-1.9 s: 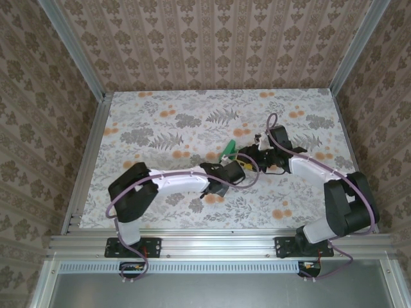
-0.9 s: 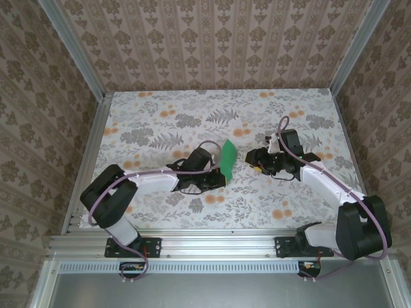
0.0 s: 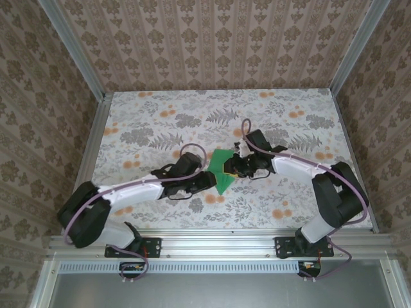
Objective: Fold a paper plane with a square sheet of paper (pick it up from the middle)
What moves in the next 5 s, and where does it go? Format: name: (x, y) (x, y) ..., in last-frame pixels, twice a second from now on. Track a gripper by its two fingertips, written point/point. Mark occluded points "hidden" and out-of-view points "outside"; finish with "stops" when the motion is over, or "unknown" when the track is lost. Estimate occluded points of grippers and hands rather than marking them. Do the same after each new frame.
green paper sheet: (222, 169) (221, 169) (223, 170) (227, 169) (230, 169) (230, 169) (230, 169) (230, 170) (228, 171) stops
robot's left gripper: (206, 185)/(214, 182) (188, 181)/(196, 177) (191, 182)/(199, 179) (198, 180)/(207, 177) (208, 179)/(216, 175) (215, 175)/(221, 172) (220, 171)/(222, 170) (221, 171)/(221, 171) (218, 178)/(218, 178) stops
robot's right gripper: (223, 172)/(226, 173) (217, 174)/(219, 175) (221, 175)/(223, 176) (227, 177)/(229, 178) (228, 176)/(230, 177) (228, 176)/(230, 177) (228, 176)/(230, 177) (231, 173)/(235, 175) (236, 186)/(243, 184) (221, 198)/(227, 192) (220, 195)/(225, 188)

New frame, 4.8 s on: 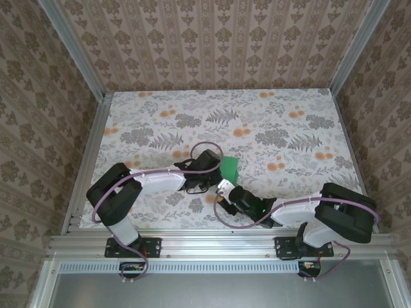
green paper sheet: (228, 173) (228, 173) (228, 173) (226, 175) (226, 176) (228, 175) (232, 173) (236, 173) (237, 173) (231, 171) (228, 171)
robot's left gripper: (218, 178)/(218, 178) (219, 178)/(219, 178) (218, 178)/(221, 177) (211, 171)/(222, 165) (206, 178)/(218, 171) (214, 181)/(220, 177) (225, 175)/(226, 174) (228, 173)/(229, 173) (228, 174)/(229, 173) (218, 175)/(228, 169) (196, 171)/(208, 165)
robot's right gripper: (220, 197)/(226, 190) (219, 191)/(223, 186) (222, 188)/(222, 188) (227, 193)/(227, 193) (227, 192)/(227, 191) (228, 193)/(228, 192) (229, 190)/(235, 186) (229, 192)/(237, 184) (234, 186)/(237, 183) (231, 183)/(231, 183) (229, 184)/(230, 184)

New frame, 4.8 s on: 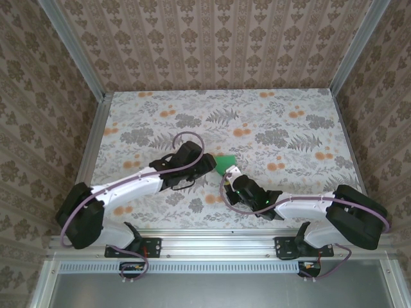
robot's left gripper: (200, 170)/(212, 163) (199, 173)/(210, 168) (209, 174)/(221, 168) (217, 173)/(229, 166) (216, 174)/(224, 169) (220, 172)/(223, 170) (220, 171)/(220, 171) (219, 169)/(219, 169) (219, 168)/(219, 167) (217, 169)/(220, 167) (207, 165)/(219, 158)
robot's right gripper: (227, 183)/(227, 183) (234, 185)/(234, 185) (228, 183)/(229, 182) (227, 185)/(228, 185) (227, 185)/(228, 185) (229, 186)/(231, 185) (226, 190)/(234, 185) (226, 195)/(237, 185) (228, 190)/(234, 184) (230, 185)/(230, 185) (230, 182)/(231, 182)

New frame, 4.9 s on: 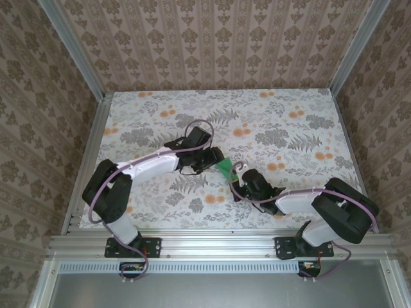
green paper sheet: (229, 173) (230, 170) (232, 169) (235, 169) (237, 170) (239, 170) (240, 169) (240, 169) (237, 170) stops
robot's left gripper: (208, 167)/(220, 160) (214, 168)/(222, 165) (223, 166)/(229, 164) (228, 167)/(233, 165) (231, 167)/(235, 166) (233, 167)/(237, 165) (234, 166)/(238, 164) (234, 165)/(238, 164) (228, 161)/(234, 159) (224, 166)/(230, 164) (225, 167)/(231, 164)
robot's right gripper: (231, 184)/(231, 183) (229, 180)/(229, 180) (232, 178)/(232, 178) (232, 178)/(233, 178) (234, 179)/(238, 181) (234, 180)/(243, 179) (236, 183)/(245, 180) (240, 183)/(242, 182) (236, 186)/(236, 186) stops

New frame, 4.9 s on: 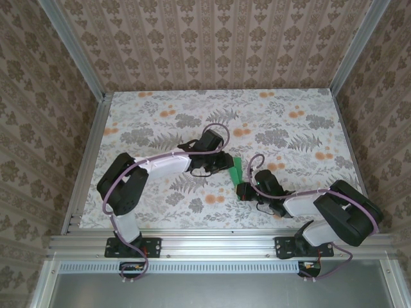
green paper sheet: (236, 173) (238, 172) (239, 171) (240, 172) (245, 172) (245, 172) (244, 173) (244, 173) (236, 175) (229, 178) (224, 179)
robot's left gripper: (225, 167)/(231, 165) (227, 165)/(233, 163) (231, 162)/(236, 160) (234, 167)/(239, 165) (237, 168)/(242, 166) (238, 167)/(243, 166) (239, 168)/(244, 166) (239, 168)/(244, 166) (233, 168)/(240, 166) (198, 170)/(207, 164) (200, 171)/(208, 168)
robot's right gripper: (236, 188)/(236, 188) (238, 187)/(238, 187) (237, 187)/(237, 187) (236, 186)/(238, 186) (236, 182)/(241, 184) (237, 179)/(246, 179) (236, 180)/(244, 179) (238, 177)/(242, 176) (241, 177)/(241, 177) (215, 183)/(216, 183) (224, 188)/(225, 187)

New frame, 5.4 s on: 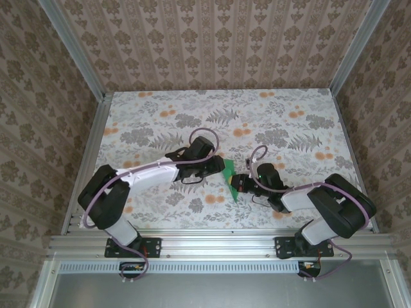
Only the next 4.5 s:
robot's left gripper: (212, 169)/(221, 166) (225, 167)/(230, 165) (229, 167)/(235, 164) stops
robot's right gripper: (229, 179)/(229, 179) (234, 181)/(235, 181) (236, 180)/(236, 180) (236, 179)/(241, 182) (233, 184)/(242, 184) (235, 185)/(244, 184) (232, 185)/(243, 181) (233, 185)/(242, 179) stops

